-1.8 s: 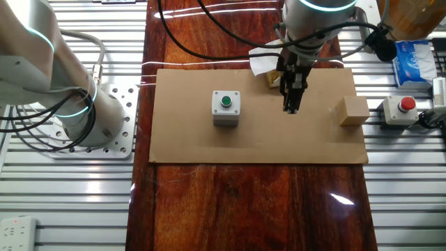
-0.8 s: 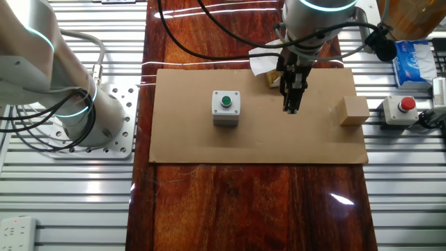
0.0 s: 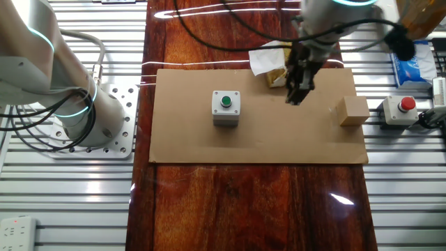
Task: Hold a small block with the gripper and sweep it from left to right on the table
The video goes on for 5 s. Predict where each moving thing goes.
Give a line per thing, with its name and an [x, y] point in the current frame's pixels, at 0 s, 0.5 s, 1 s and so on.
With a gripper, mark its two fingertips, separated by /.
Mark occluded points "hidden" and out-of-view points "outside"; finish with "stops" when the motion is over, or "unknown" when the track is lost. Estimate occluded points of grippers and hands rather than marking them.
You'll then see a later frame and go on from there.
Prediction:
gripper: [290, 77]/[291, 101] [290, 87]/[290, 91] [294, 87]/[294, 87] [295, 88]/[295, 88] [318, 102]/[318, 102] [338, 101]/[338, 101] [347, 105]/[347, 105] [361, 101]/[361, 101] [359, 103]/[360, 104] [359, 100]/[361, 113] [360, 96]/[363, 116]

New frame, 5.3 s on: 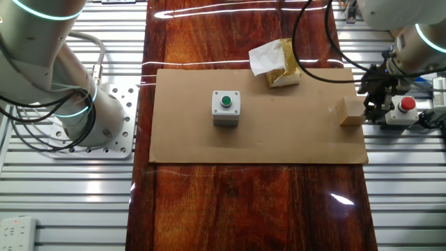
gripper: [360, 96]/[362, 117] [358, 91]/[361, 118] [356, 91]/[359, 117] [354, 94]/[357, 120] [353, 96]/[356, 122] [352, 98]/[355, 124] [351, 99]/[354, 124] [351, 102]/[353, 121] stops

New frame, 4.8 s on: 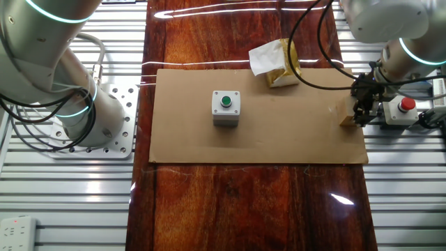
small wooden block: [352, 111] [352, 111] [352, 111] [350, 112] [347, 113] [347, 114] [345, 113] [341, 112] [338, 111] [336, 111] [333, 111]
gripper: [350, 103]/[352, 122] [350, 103]/[352, 122] [350, 104]/[352, 122] [348, 103]/[350, 122] [344, 106]/[346, 125] [345, 106]/[347, 125] [343, 106]/[345, 124] [340, 106]/[342, 125] [336, 104]/[338, 122] [334, 104]/[336, 122] [331, 104]/[332, 122]

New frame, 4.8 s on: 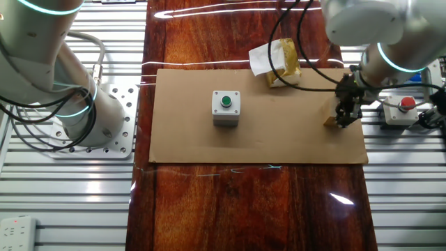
small wooden block: [336, 111] [330, 111] [324, 111] [313, 112] [299, 112] [289, 112] [281, 111] [273, 110] [267, 110] [261, 110] [258, 110]
gripper: [334, 104]/[335, 122] [328, 105]/[330, 123] [321, 105]/[322, 123] [311, 104]/[312, 122] [297, 105]/[298, 123] [287, 105]/[287, 123] [281, 103]/[281, 121] [272, 102]/[273, 120] [265, 104]/[264, 122] [257, 104]/[257, 122] [255, 103]/[256, 121]

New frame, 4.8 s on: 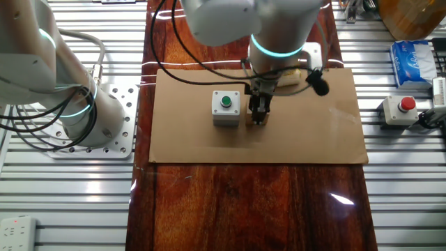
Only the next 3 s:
gripper: [255, 103]/[255, 121] [259, 104]/[260, 122] [259, 100]/[260, 122] [260, 86]/[262, 119] [269, 77]/[271, 111] [281, 76]/[283, 105] [296, 84]/[298, 104]

